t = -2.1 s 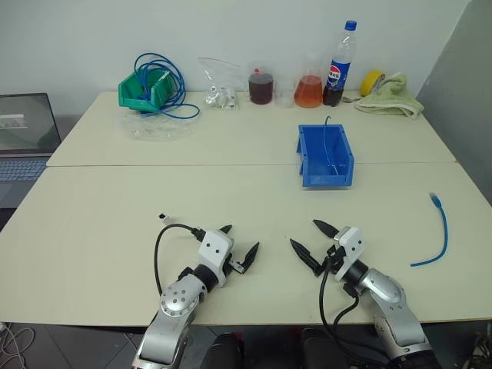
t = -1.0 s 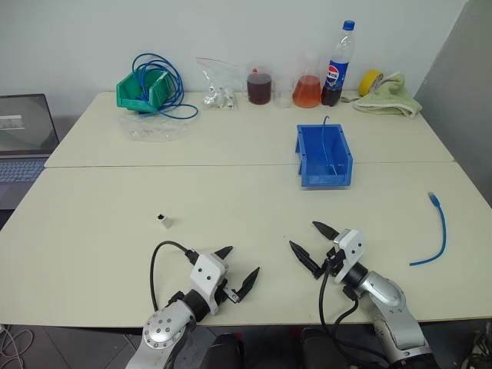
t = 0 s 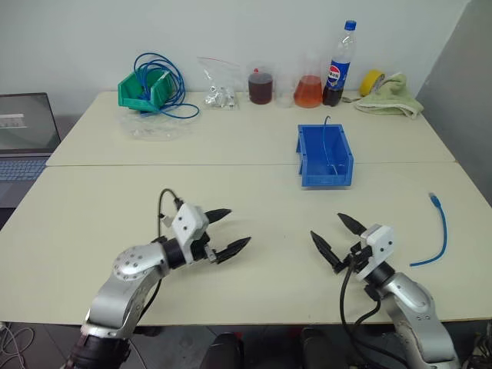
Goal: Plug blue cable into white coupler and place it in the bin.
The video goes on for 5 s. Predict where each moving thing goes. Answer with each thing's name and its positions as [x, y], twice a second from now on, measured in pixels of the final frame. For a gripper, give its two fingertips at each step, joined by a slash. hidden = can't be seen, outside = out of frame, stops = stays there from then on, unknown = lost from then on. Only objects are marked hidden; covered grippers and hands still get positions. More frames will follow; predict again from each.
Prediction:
short blue cable: [443, 234] [443, 234] [443, 234] [439, 235] [432, 236] [399, 234] [326, 232] [305, 239] [302, 240] [299, 241] [298, 241]
left gripper: [232, 211]/[251, 237] [275, 216]/[287, 249] [302, 214]/[311, 250] [306, 215]/[315, 253] [299, 220]/[308, 256] [274, 227]/[285, 260] [238, 250]/[251, 281] [221, 253]/[235, 283] [229, 246]/[242, 276] [237, 238]/[249, 268] [242, 238]/[253, 264]
right gripper: [311, 231]/[337, 213] [374, 219]/[408, 209] [417, 215]/[452, 212] [424, 218]/[449, 217] [421, 223]/[432, 221] [383, 224]/[385, 221] [306, 229]/[307, 226] [285, 243]/[286, 237] [290, 265]/[292, 246] [295, 288]/[298, 254] [294, 287]/[300, 249]

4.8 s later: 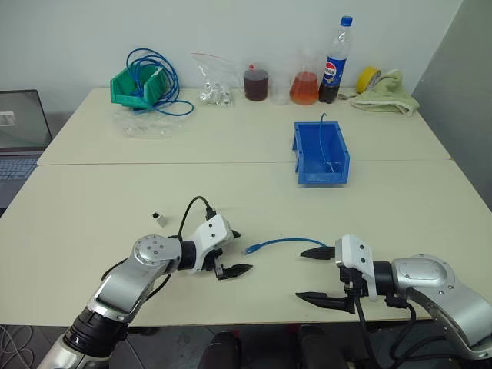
short blue cable: [298, 241] [298, 241] [298, 241] [308, 240] [317, 218] [335, 203] [343, 206] [348, 206] [349, 202] [351, 200] [370, 188]
left gripper: [241, 235]/[254, 266] [244, 242]/[252, 262] [248, 251]/[251, 259] [256, 250]/[258, 256] [259, 235]/[262, 240] [267, 231]/[270, 236] [270, 234]/[273, 239] [271, 234]/[274, 240] [269, 234]/[273, 242] [263, 237]/[268, 255] [254, 225]/[270, 251]
right gripper: [295, 294]/[300, 254] [293, 277]/[300, 240] [291, 261]/[302, 228] [294, 273]/[305, 239] [290, 280]/[301, 250] [282, 247]/[293, 232] [277, 234]/[286, 221] [276, 226]/[281, 219] [277, 223]/[279, 219] [281, 221]/[283, 218] [297, 214]/[299, 209]

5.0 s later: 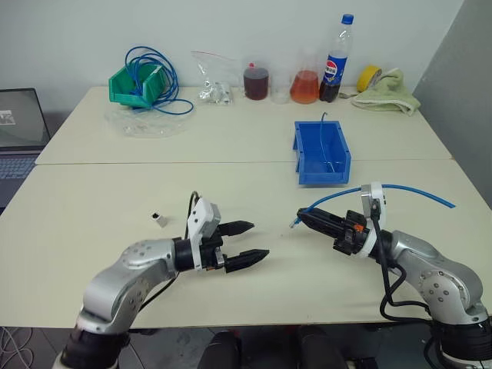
short blue cable: [370, 188] [363, 196] [355, 196] [349, 196] [348, 196] [348, 196] [349, 196] [351, 195] [355, 196] [350, 201] [325, 207]
white coupler: [162, 219] [162, 219] [162, 219] [162, 219] [162, 219] [162, 219] [166, 220] [187, 227] [216, 238] [243, 252] [250, 253]
left gripper: [254, 225]/[270, 251] [208, 230]/[236, 250] [165, 232]/[199, 243] [138, 227]/[175, 235] [140, 219]/[173, 228] [145, 214]/[174, 223] [167, 215]/[181, 221] [192, 223]/[201, 230] [225, 236]/[229, 245] [253, 253]/[255, 264] [259, 256]/[259, 267]
right gripper: [297, 214]/[299, 209] [292, 223]/[294, 218] [284, 225]/[286, 219] [278, 226]/[280, 220] [278, 227]/[280, 221] [278, 227]/[280, 221] [278, 226]/[280, 221] [280, 225]/[282, 219] [282, 223]/[285, 218] [276, 228]/[278, 222] [258, 241]/[259, 233]

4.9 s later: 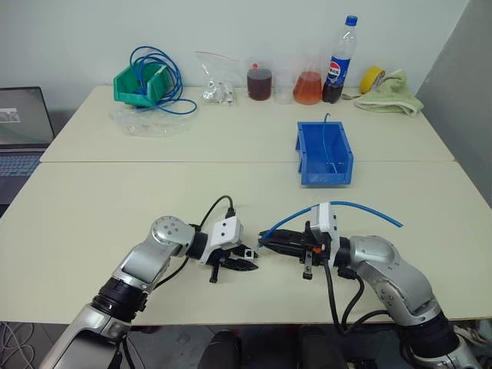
short blue cable: [327, 206] [317, 209] [310, 211] [309, 212] [306, 213] [303, 213] [302, 215] [301, 216] [296, 218] [298, 215] [333, 188]
white coupler: [249, 254] [252, 252] [254, 251] [254, 252] [254, 253] [253, 254] [253, 255] [253, 256] [250, 260] [251, 263] [275, 232]
left gripper: [258, 256]/[258, 268] [260, 254]/[261, 266] [261, 252]/[263, 264] [261, 253]/[263, 264] [261, 253]/[263, 265] [260, 254]/[262, 266] [260, 254]/[263, 267] [260, 255]/[262, 267] [259, 254]/[263, 270] [251, 249]/[254, 270] [246, 217]/[254, 239]
right gripper: [258, 241]/[260, 233] [254, 243]/[256, 235] [252, 245]/[254, 238] [253, 247]/[254, 240] [251, 248]/[253, 242] [250, 251]/[251, 244] [250, 252]/[251, 244] [249, 253]/[251, 245] [246, 257]/[248, 249] [248, 257]/[250, 250] [276, 222]/[278, 216]

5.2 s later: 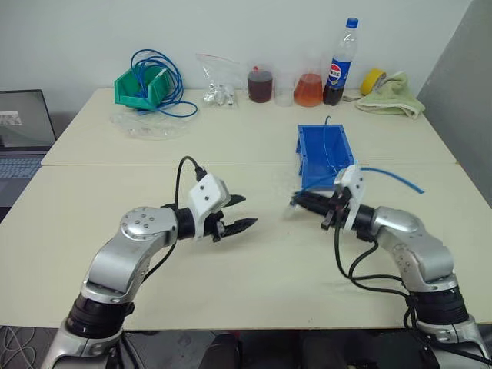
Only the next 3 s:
short blue cable: [354, 171] [384, 118] [371, 141] [351, 131] [331, 129] [331, 130] [326, 132]
white coupler: [289, 211] [319, 157] [319, 169] [318, 170] [317, 170] stops
left gripper: [247, 198]/[258, 219] [272, 185]/[286, 204] [280, 180]/[294, 199] [281, 181]/[295, 201] [281, 181]/[294, 201] [277, 188]/[291, 206] [237, 181]/[256, 194]
right gripper: [292, 199]/[294, 194] [325, 144]/[327, 140] [326, 150]/[328, 146] [332, 130]/[335, 125] [338, 114]/[342, 109] [337, 130]/[366, 122] [307, 219]/[336, 203]

